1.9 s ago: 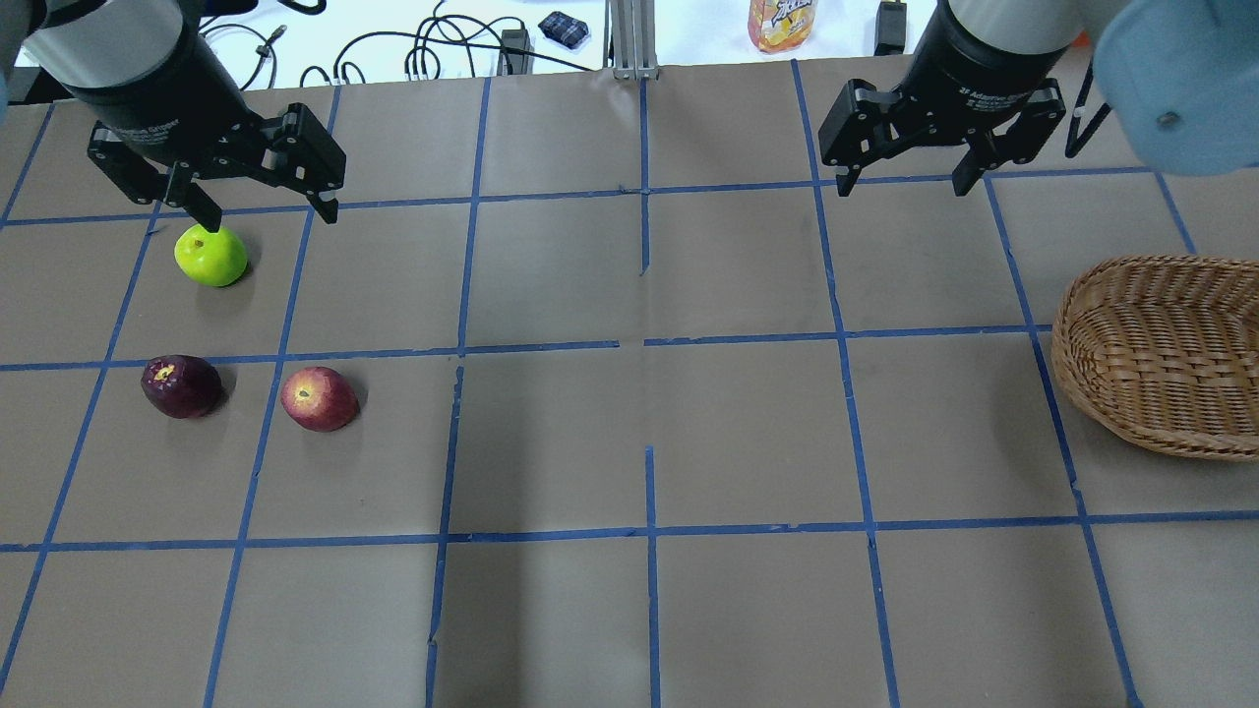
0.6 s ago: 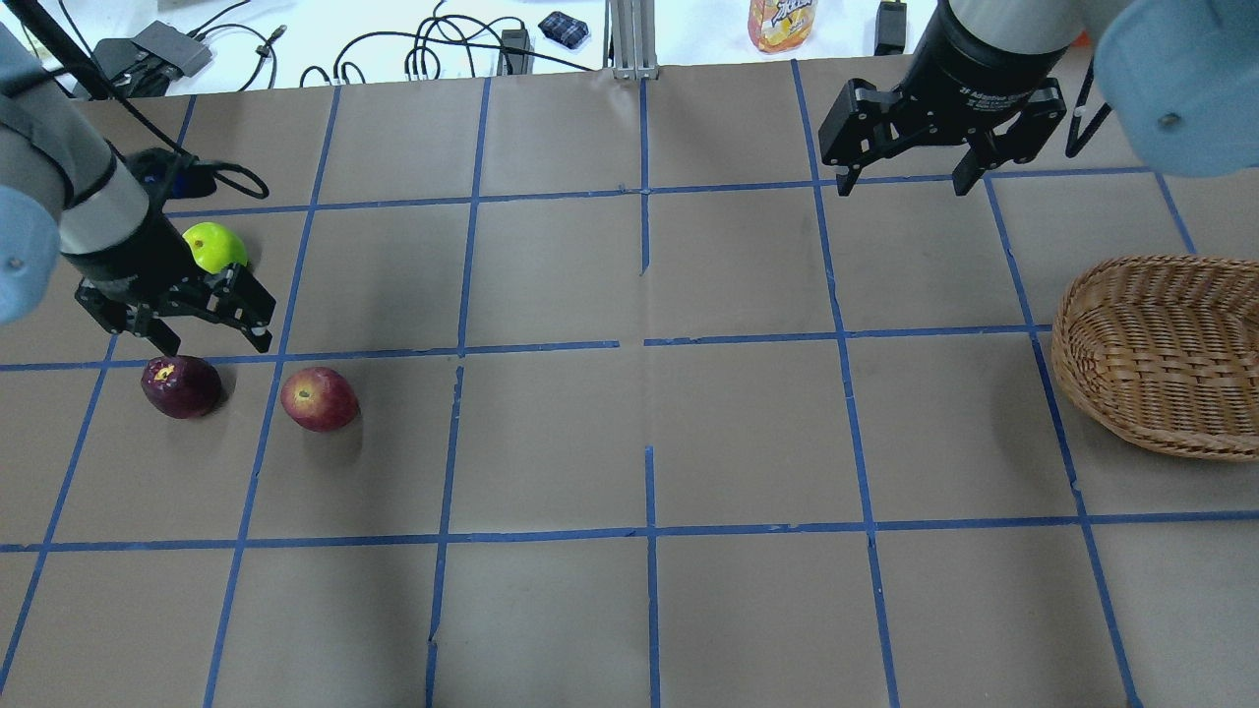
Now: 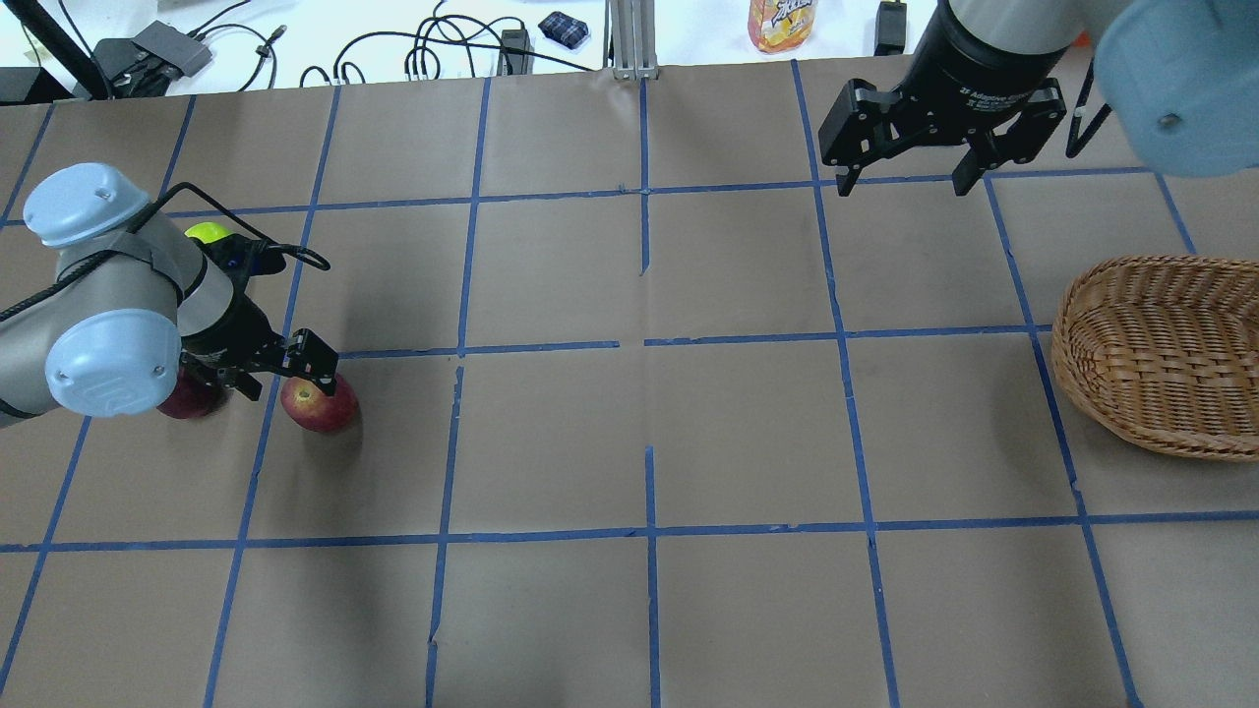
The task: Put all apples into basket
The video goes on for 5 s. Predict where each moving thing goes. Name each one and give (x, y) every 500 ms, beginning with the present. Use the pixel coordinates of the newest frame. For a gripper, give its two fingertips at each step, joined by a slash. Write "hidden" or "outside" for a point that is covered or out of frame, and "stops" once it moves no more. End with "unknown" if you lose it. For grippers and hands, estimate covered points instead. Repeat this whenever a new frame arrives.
red apple: (319, 399) (322, 399) (329, 387) (462, 346) (585, 343) (629, 338) (633, 329) (633, 326) (633, 326) (633, 326) (644, 316)
robot's left gripper: (263, 393)/(332, 388) (290, 396)/(354, 393) (307, 390)/(359, 387) (429, 344)/(485, 333) (578, 347)/(634, 329) (602, 341)/(655, 323) (564, 305)/(631, 281) (345, 261)/(420, 252) (137, 298)/(211, 297) (128, 343)/(198, 339) (152, 367)/(219, 362)
robot's right gripper: (845, 187)/(951, 188) (845, 187)/(951, 187) (845, 187)/(951, 187) (845, 186)/(952, 187) (845, 188)/(951, 188) (846, 186)/(952, 186) (842, 192)/(945, 193) (719, 219)/(808, 222) (613, 276)/(688, 280) (600, 311)/(670, 312) (603, 327)/(667, 327)

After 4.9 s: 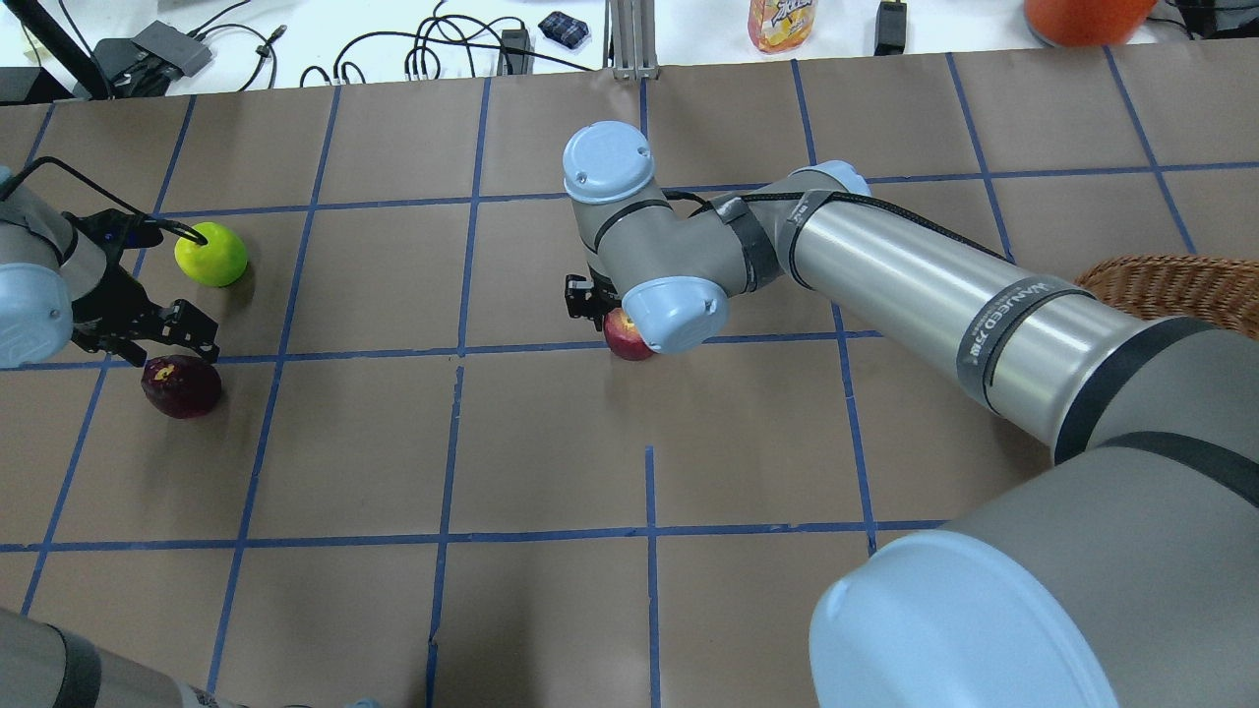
red apple: (633, 326) (671, 289) (754, 249) (958, 212) (1198, 254) (1246, 319) (1254, 337) (1256, 348) (1257, 358) (1257, 358) hidden
dark purple apple: (183, 385) (183, 385) (181, 376) (195, 336) (421, 279) (591, 302) (623, 305) (631, 305) stops
robot's left gripper: (147, 361)/(215, 357) (149, 389)/(214, 381) (152, 398)/(212, 390) (170, 348)/(230, 341) (386, 292)/(448, 279) (572, 312)/(632, 296) (607, 320)/(670, 304) (570, 272)/(639, 261) (360, 202)/(434, 201) (171, 214)/(242, 217) (146, 244)/(210, 247)
robot's right gripper: (601, 324)/(668, 324) (608, 315)/(664, 315) (715, 239)/(778, 240) (918, 212)/(986, 208) (1154, 257)/(1217, 245) outside outside (1219, 279)/outside (955, 232)/(1035, 229) (725, 236)/(801, 246) (624, 261)/(695, 272)

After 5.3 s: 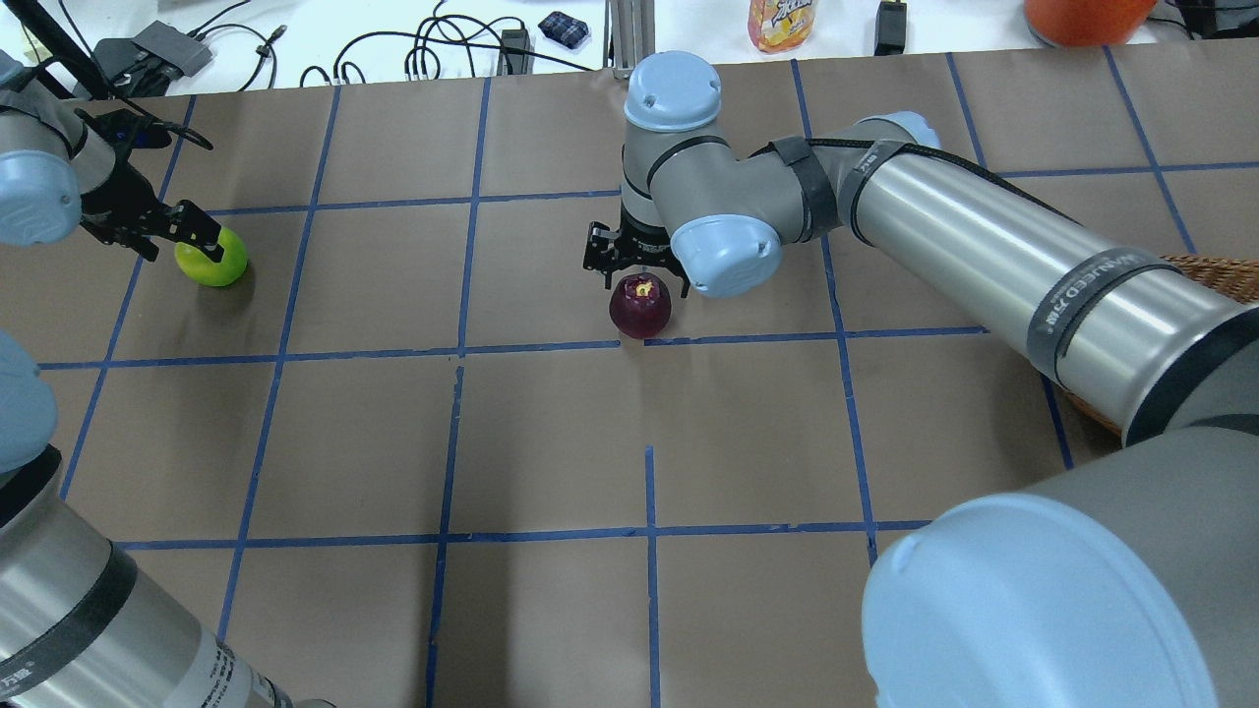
dark purple apple: (639, 305) (641, 301) (655, 271) (824, 220) (1045, 214) (1125, 274) (1206, 334) (1202, 344) stops
green apple: (211, 254) (210, 254) (208, 254) (216, 233) (356, 210) (483, 244) (610, 277) (628, 298) stops
robot's left gripper: (157, 256)/(218, 256) (175, 261)/(233, 261) (184, 265)/(240, 266) (185, 241)/(238, 244) (342, 223)/(400, 218) (513, 255)/(574, 242) (583, 290)/(642, 275) (602, 320)/(661, 307) (572, 275)/(640, 260) (408, 226)/(488, 210) (254, 219)/(358, 206)
robot's right gripper: (612, 282)/(682, 291) (611, 304)/(674, 310) (627, 271)/(686, 278) (786, 215)/(852, 216) (1018, 221)/(1083, 208) (1163, 294)/(1223, 274) (1187, 346)/(1241, 324) (1192, 357)/(1245, 328) (1162, 312)/(1233, 288) (959, 275)/(1037, 267) (738, 259)/(814, 266)

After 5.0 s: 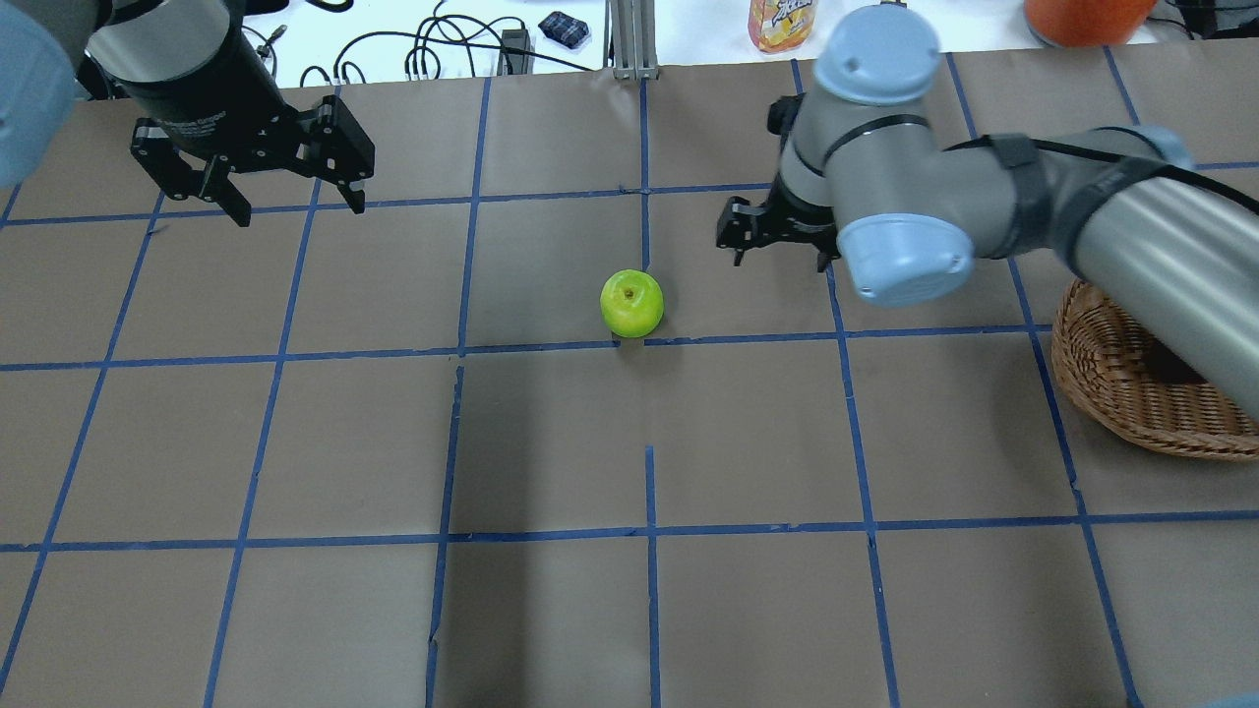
green apple: (632, 303) (632, 303) (632, 303) (644, 287) (657, 271) (899, 262) (1151, 275) (1159, 339) (1137, 354) (1126, 366) (1121, 372)
robot's left gripper: (254, 219)/(358, 206) (247, 226)/(352, 212) (247, 216)/(351, 203) (242, 203)/(346, 193) (237, 198)/(341, 188) (234, 196)/(339, 187) (238, 199)/(342, 186) stops
robot's right gripper: (738, 259)/(814, 266) (606, 264)/(676, 275) (602, 293)/(669, 299) (605, 305)/(669, 309) (634, 268)/(697, 274) (836, 234)/(908, 226) (1095, 279)/(1170, 262) (1118, 348)/(1186, 332) (1101, 368)/(1168, 348) (1130, 321)/(1210, 301) (1074, 209)/(1174, 203)

